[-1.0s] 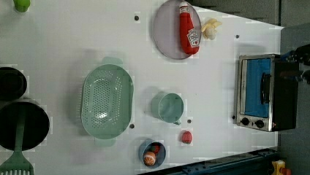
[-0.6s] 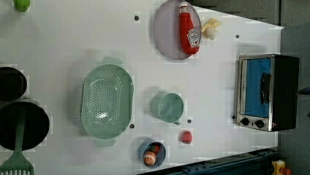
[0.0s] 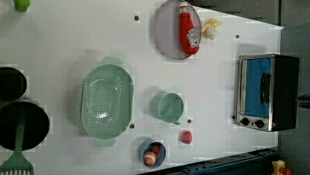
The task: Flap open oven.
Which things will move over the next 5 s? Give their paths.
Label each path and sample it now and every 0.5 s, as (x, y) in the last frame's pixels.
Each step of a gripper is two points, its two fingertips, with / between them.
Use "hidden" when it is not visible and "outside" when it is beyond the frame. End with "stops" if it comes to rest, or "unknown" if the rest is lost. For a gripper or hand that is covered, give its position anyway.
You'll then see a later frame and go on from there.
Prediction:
blue oven door with black handle: (257, 88) (257, 88) (257, 88) (257, 88) (257, 88) (257, 88) (256, 88) (247, 87) (235, 87) (232, 87) (232, 87)
robot gripper: (295, 100)/(297, 104) (281, 108)/(282, 112) (282, 102)/(283, 105) (277, 97)/(278, 100) (272, 93)/(273, 96) (268, 92)/(268, 95) (263, 90)/(263, 93) (244, 87)/(244, 90) (224, 86)/(224, 90) (220, 86)/(220, 89) (234, 73)/(235, 76)

